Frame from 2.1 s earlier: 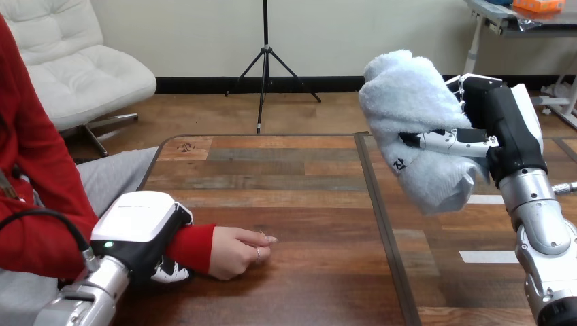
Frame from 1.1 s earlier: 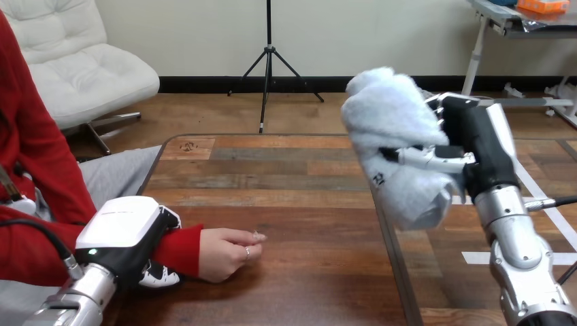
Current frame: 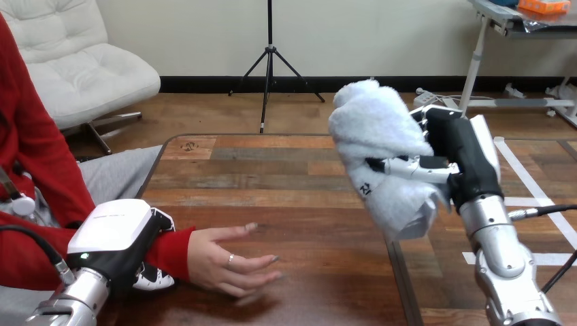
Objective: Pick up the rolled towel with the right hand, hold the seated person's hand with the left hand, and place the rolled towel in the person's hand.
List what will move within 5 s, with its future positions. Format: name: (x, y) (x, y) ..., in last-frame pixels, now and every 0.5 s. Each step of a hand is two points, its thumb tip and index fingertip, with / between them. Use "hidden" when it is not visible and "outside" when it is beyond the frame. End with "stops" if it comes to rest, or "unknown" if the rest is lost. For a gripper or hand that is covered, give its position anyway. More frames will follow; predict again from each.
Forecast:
rolled white towel: (385, 159) (374, 168) (370, 168) (364, 163) (362, 166) (356, 170) (349, 175) (344, 176) (343, 185) (345, 194) (345, 201)
right robot hand: (365, 162)/(397, 121) (353, 170)/(384, 130) (349, 172)/(380, 131) (344, 171)/(376, 126) (342, 174)/(374, 129) (334, 177)/(367, 134) (327, 181)/(361, 139) (323, 182)/(356, 140) (322, 188)/(355, 147) (323, 196)/(355, 156) (324, 203)/(355, 164)
person's hand: (256, 226)/(278, 258) (251, 214)/(281, 264) (252, 215)/(283, 266) (252, 216)/(283, 267) (254, 218)/(283, 267) (255, 218)/(284, 266) (255, 219)/(285, 266) (256, 219)/(286, 266) (256, 219)/(287, 266) (257, 218)/(288, 263) (258, 216)/(290, 260)

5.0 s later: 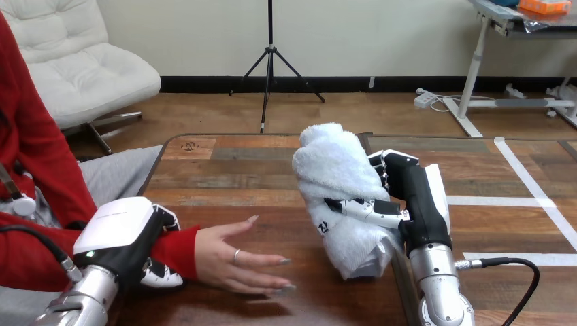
rolled white towel: (345, 201) (345, 203) (345, 205) (344, 206) (343, 204) (337, 198) (327, 187) (318, 168) (313, 161) (307, 153) (303, 146)
left robot hand: (185, 280)/(179, 234) (197, 264)/(188, 218) (208, 249)/(198, 202) (217, 238)/(205, 191) (219, 234)/(207, 187) (222, 228)/(209, 182) (225, 222)/(212, 176) (227, 218)/(213, 171) (228, 213)/(212, 166) (228, 207)/(211, 161) (229, 203)/(211, 155)
right robot hand: (324, 203)/(355, 164) (323, 204)/(355, 166) (323, 205)/(355, 167) (323, 206)/(354, 168) (322, 203)/(353, 166) (317, 199)/(348, 161) (309, 192)/(339, 151) (302, 176)/(333, 132) (303, 173)/(329, 124) (304, 169)/(324, 116) (301, 164)/(322, 109)
person's hand: (258, 216)/(290, 260) (267, 196)/(302, 239) (275, 177)/(313, 217) (281, 163)/(321, 203) (283, 159)/(323, 197) (285, 151)/(327, 190) (281, 140)/(330, 180) (266, 117)/(328, 162) (264, 114)/(321, 153) (263, 111)/(314, 145) (261, 107)/(312, 134)

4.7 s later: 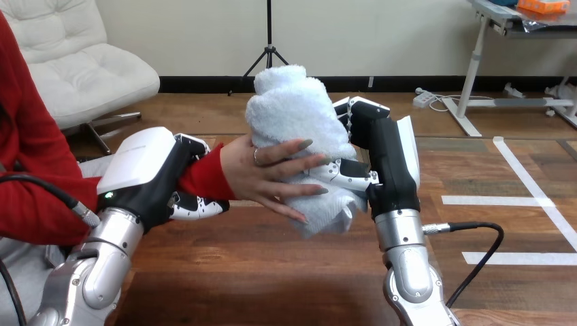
rolled white towel: (305, 150) (302, 144) (301, 140) (301, 139) (299, 136) (297, 128) (298, 122) (302, 122) (304, 126) (305, 130) (307, 141)
left robot hand: (228, 205)/(211, 159) (230, 201)/(211, 153) (232, 198)/(213, 150) (232, 198)/(213, 149) (235, 196)/(214, 144) (242, 190)/(218, 131) (247, 184)/(220, 123) (249, 180)/(221, 121) (251, 181)/(222, 122) (255, 173)/(225, 122) (260, 159)/(225, 93)
right robot hand: (304, 167)/(323, 113) (298, 162)/(322, 106) (295, 159)/(322, 103) (294, 156)/(321, 101) (296, 147)/(321, 98) (304, 129)/(322, 94) (323, 108)/(325, 92) (345, 97)/(330, 94) (357, 103)/(334, 101) (363, 115)/(338, 108) (371, 131)/(343, 118)
person's hand: (262, 110)/(311, 141) (261, 104)/(313, 130) (259, 100)/(311, 123) (258, 99)/(309, 121) (257, 96)/(308, 112) (256, 89)/(306, 96) (255, 83)/(307, 83) (256, 80)/(312, 79) (257, 81)/(316, 82) (259, 86)/(320, 89) (261, 100)/(321, 103)

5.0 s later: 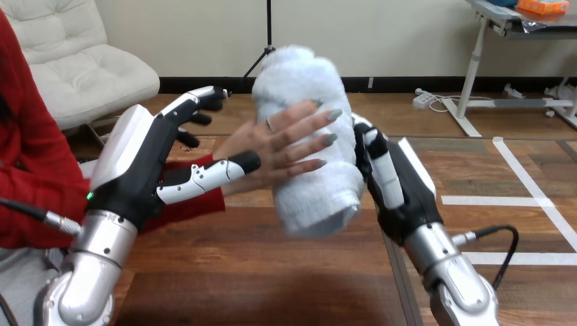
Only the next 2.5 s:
rolled white towel: (307, 141) (301, 157) (284, 176) (252, 189) (230, 193) (227, 195)
left robot hand: (260, 159)/(225, 93) (260, 167)/(229, 88) (253, 188)/(226, 112) (224, 183)/(201, 114) (196, 194)/(190, 126) (174, 207)/(188, 148)
right robot hand: (371, 131)/(343, 118) (383, 147)/(344, 125) (408, 150)/(345, 123) (433, 161)/(362, 128) (450, 184)/(377, 149) (460, 204)/(386, 171)
person's hand: (261, 100)/(321, 103) (257, 122)/(312, 124) (243, 144)/(295, 145) (213, 157)/(256, 151) (192, 158)/(224, 152) (194, 156)/(228, 150)

